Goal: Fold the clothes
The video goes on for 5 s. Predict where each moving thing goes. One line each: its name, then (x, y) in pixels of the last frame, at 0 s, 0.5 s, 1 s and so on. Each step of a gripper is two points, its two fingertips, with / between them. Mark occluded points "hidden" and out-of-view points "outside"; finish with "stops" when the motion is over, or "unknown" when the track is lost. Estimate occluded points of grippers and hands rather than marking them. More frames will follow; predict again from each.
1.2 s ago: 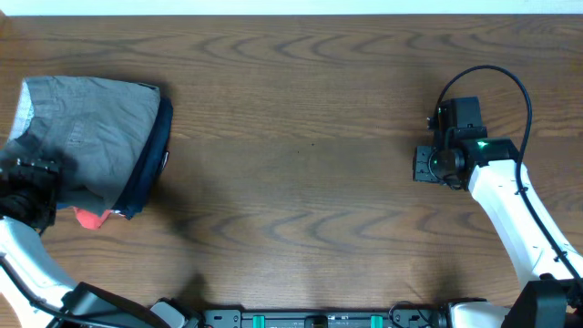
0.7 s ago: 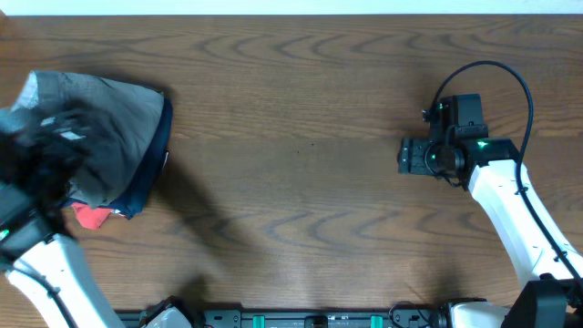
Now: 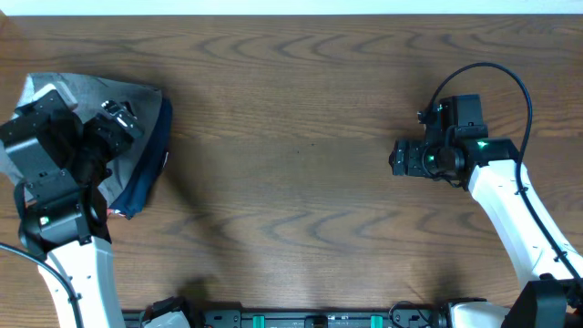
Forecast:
robot's left gripper: (88, 123)/(129, 98) (51, 168)/(79, 132) (55, 166)/(75, 129) (141, 122)/(177, 104) (194, 204)/(239, 203) (148, 215)/(203, 219) (135, 225)/(193, 229) stops
robot's right gripper: (391, 159)/(428, 163) (393, 168)/(429, 173) (392, 170)/(429, 174) (386, 156)/(425, 160) (401, 185)/(441, 197) (428, 176)/(477, 182) (430, 205)/(479, 211) (428, 220)/(476, 228) (426, 195)/(480, 187) (412, 187)/(461, 179) (412, 187)/(461, 179)

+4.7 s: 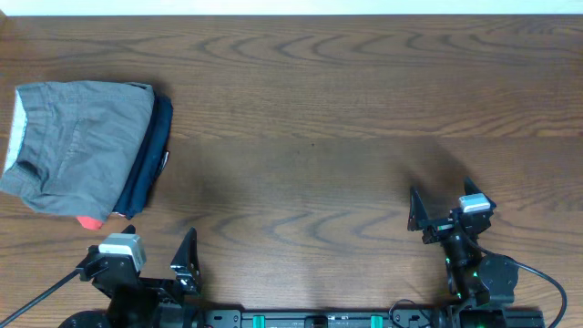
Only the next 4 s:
robot's left gripper: (136, 225)/(194, 229) (136, 225)/(194, 229) (136, 229)/(193, 232) (148, 213)/(196, 206) (154, 187)/(200, 183) stops

